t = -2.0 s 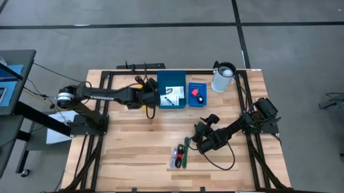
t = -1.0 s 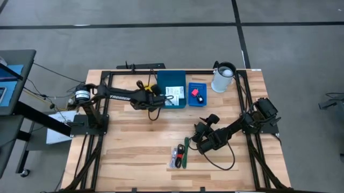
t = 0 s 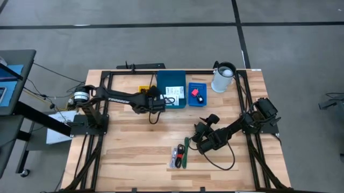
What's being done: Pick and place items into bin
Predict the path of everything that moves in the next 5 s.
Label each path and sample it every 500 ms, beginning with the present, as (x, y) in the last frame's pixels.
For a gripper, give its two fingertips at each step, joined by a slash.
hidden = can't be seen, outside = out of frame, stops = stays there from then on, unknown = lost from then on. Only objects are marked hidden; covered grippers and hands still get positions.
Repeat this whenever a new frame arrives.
green cable bundle: (185, 153) (185, 153) (185, 153) (185, 153) (185, 153) (186, 153) (186, 153) (184, 150) (181, 143) (177, 132) (174, 124)
black cable with red strap: (180, 156) (180, 156) (180, 156) (180, 156) (180, 156) (180, 156) (179, 155) (174, 153) (172, 151) stops
white cable bundle: (174, 158) (174, 158) (174, 158) (174, 158) (174, 158) (174, 158) (172, 158) (167, 156) (164, 155) stops
robot's left gripper: (149, 94)/(146, 97) (150, 102)/(149, 108) (145, 115)/(143, 120) (145, 117)/(143, 122) (146, 114)/(145, 119) (146, 114)/(145, 118) (146, 114)/(145, 119) (146, 114)/(145, 119) (147, 112)/(146, 116) (147, 107)/(147, 111) (153, 107)/(152, 111)
robot's right gripper: (195, 125)/(200, 118) (195, 124)/(200, 118) (188, 133)/(192, 125) (188, 137)/(189, 129) (191, 140)/(190, 131) (189, 142)/(187, 134) (189, 140)/(188, 137) (191, 139)/(191, 138) (191, 135)/(191, 135) (190, 120)/(190, 120) (184, 109)/(184, 109)

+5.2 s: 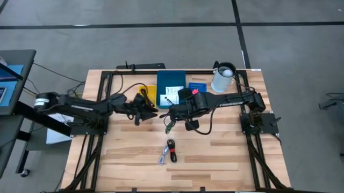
green cable bundle: (173, 122) (172, 123) (172, 125) (172, 125) (173, 121) (168, 112) (156, 97) (146, 82) (144, 88) (147, 93) (149, 95)
robot's left gripper: (158, 110)/(158, 114) (173, 117)/(172, 121) (178, 120)/(177, 124) (177, 123)/(177, 124) (177, 124)/(177, 124) (175, 113)/(175, 114) (157, 87)/(157, 88) (149, 79)/(149, 79) (147, 85)/(147, 85) (150, 88)/(152, 90) (152, 94)/(153, 97)
robot's right gripper: (184, 109)/(184, 109) (184, 111)/(184, 111) (183, 113)/(183, 113) (182, 111)/(182, 111) (183, 114)/(182, 111) (185, 100)/(183, 95) (188, 101)/(187, 94) (189, 110)/(189, 103) (189, 112)/(189, 105) (189, 112)/(189, 105) (194, 126)/(194, 118)

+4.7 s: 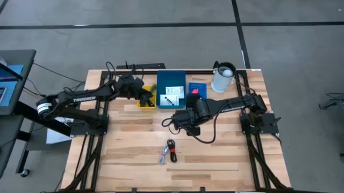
robot's left gripper: (152, 92)/(153, 95) (151, 96)/(151, 99) (150, 99)/(151, 103) (148, 106)/(149, 110) (148, 112)/(149, 115) stops
robot's right gripper: (189, 116)/(189, 109) (193, 137)/(191, 130) (183, 146)/(179, 141) (181, 149)/(176, 145) (173, 158)/(168, 154) (178, 154)/(172, 151) (178, 156)/(173, 153) (177, 150)/(172, 148) (180, 149)/(174, 147) (179, 155)/(173, 153) (178, 156)/(172, 154)

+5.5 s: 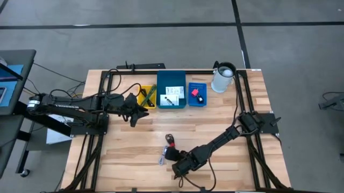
black cable with red strap: (172, 145) (170, 143) (166, 143) (160, 143) (159, 143) (160, 142) (159, 141) (158, 140) stops
robot's left gripper: (148, 110)/(149, 113) (148, 110)/(149, 113) (148, 109)/(149, 113) (149, 104)/(150, 107) (159, 113)/(159, 118) (161, 120)/(160, 125) (160, 128)/(159, 133) (159, 133)/(158, 138) (158, 139)/(156, 144) (156, 143)/(155, 145) (156, 142)/(156, 142)
robot's right gripper: (175, 154)/(172, 153) (173, 152)/(172, 152) (163, 155)/(163, 154) (155, 156)/(154, 156) (156, 156)/(156, 155) (157, 153)/(156, 152) (155, 149)/(154, 147) stops

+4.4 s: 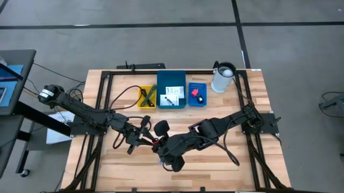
black cable with red strap: (156, 142) (156, 141) (157, 139) (154, 122) (151, 105) (150, 95) stops
robot's left gripper: (156, 143)/(155, 145) (156, 143)/(156, 143) (157, 139)/(157, 139) (156, 127)/(156, 127) (146, 104)/(146, 104) (146, 99)/(146, 99) (143, 95)/(145, 98) (147, 106)/(149, 109) (149, 125)/(149, 129) (155, 133)/(154, 136) (158, 143)/(154, 144)
robot's right gripper: (153, 148)/(152, 147) (153, 148)/(152, 146) (154, 149)/(152, 145) (163, 143)/(161, 139) (178, 130)/(177, 125) (183, 127)/(182, 122) (183, 127)/(182, 122) (185, 136)/(184, 131) (191, 144)/(191, 140) (192, 146)/(192, 142) (193, 147)/(193, 142)

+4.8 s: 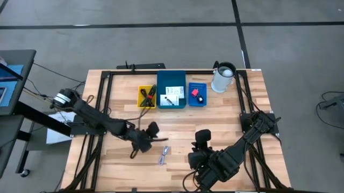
robot's left gripper: (158, 137)/(155, 140) (159, 150)/(156, 150) (159, 152)/(155, 152) (162, 157)/(158, 156) (165, 155)/(161, 154) (164, 155)/(160, 154) (165, 156)/(160, 155) (166, 157)/(161, 155) (164, 155)/(162, 155) (161, 148)/(161, 148) (157, 135)/(157, 135)

